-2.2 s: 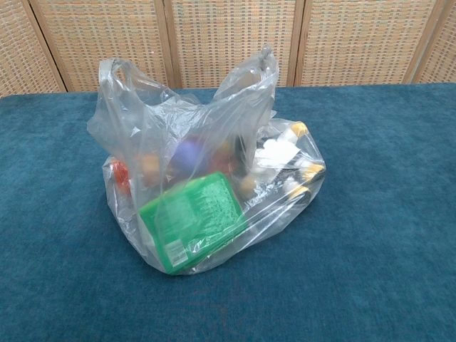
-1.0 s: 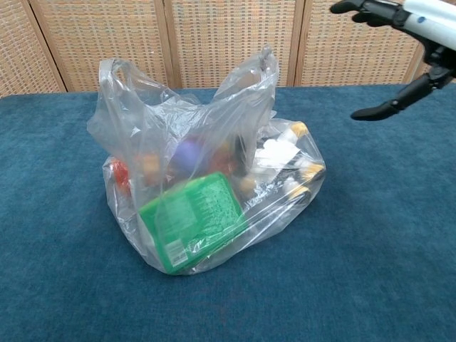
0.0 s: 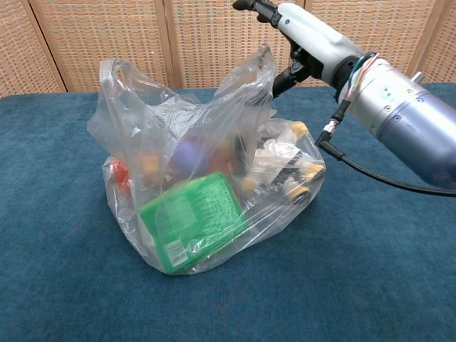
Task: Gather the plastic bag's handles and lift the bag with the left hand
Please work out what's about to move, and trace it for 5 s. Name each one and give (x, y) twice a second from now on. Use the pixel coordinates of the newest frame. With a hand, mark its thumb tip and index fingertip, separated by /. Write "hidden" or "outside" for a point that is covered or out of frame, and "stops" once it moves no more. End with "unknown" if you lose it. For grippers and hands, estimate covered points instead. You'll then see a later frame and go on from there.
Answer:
clear plastic bag with items: (205, 175) (206, 171) (207, 167) (210, 160) (209, 159) (210, 157) (210, 157) (213, 158) stops
left robot hand: outside outside outside outside outside (0, 61)/(0, 63) (26, 66)/(77, 68) (82, 60)/(130, 65) (111, 47)/(153, 63) (118, 32)/(161, 58) (105, 16)/(159, 46)
right robot hand: (247, 104)/(233, 6) (210, 58)/(212, 0) (205, 26)/(212, 0) (212, 4)/(217, 0) (212, 1)/(217, 0) (218, 0)/(223, 0) (224, 2)/(228, 0) (224, 6)/(228, 0) (224, 8)/(228, 0) (224, 11)/(228, 0) (230, 12)/(234, 0)

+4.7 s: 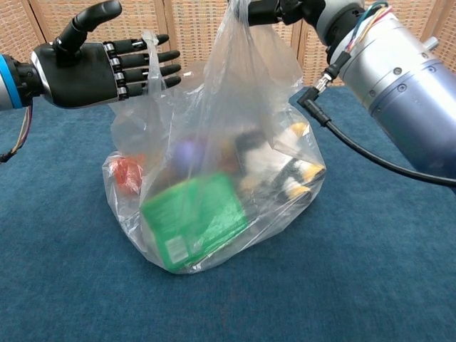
left robot hand: (121, 6)/(169, 38) (97, 21)/(154, 49) (99, 13)/(166, 34) (129, 0)/(198, 17) (151, 3)/(221, 31) (179, 7)/(246, 33) (191, 16)/(253, 34) (220, 35)/(275, 43) (221, 48)/(278, 49) (237, 40)/(293, 40) (237, 32)/(292, 32)
right robot hand: (226, 14)/(229, 0) (233, 11)/(236, 0) (229, 5)/(235, 0) (208, 0)/(214, 0) (180, 0)/(184, 0) (148, 0)/(141, 0) (137, 5)/(123, 0) (132, 32)/(111, 0) (164, 9)/(137, 0) (195, 8)/(170, 0) (230, 17)/(216, 0)

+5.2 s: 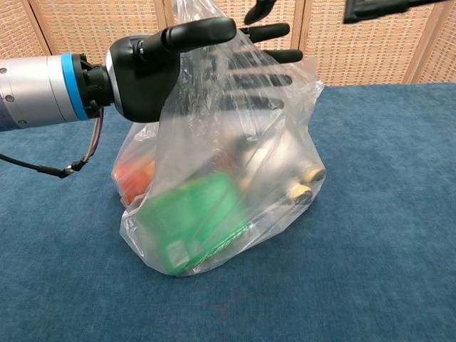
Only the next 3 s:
clear plastic bag with items: (217, 149) (219, 145) (220, 132) (212, 96) (174, 91) (111, 108) (127, 82)
left robot hand: (236, 28)/(290, 28) (234, 12)/(289, 13) (230, 0)/(282, 0) (207, 0)/(256, 0) outside outside outside

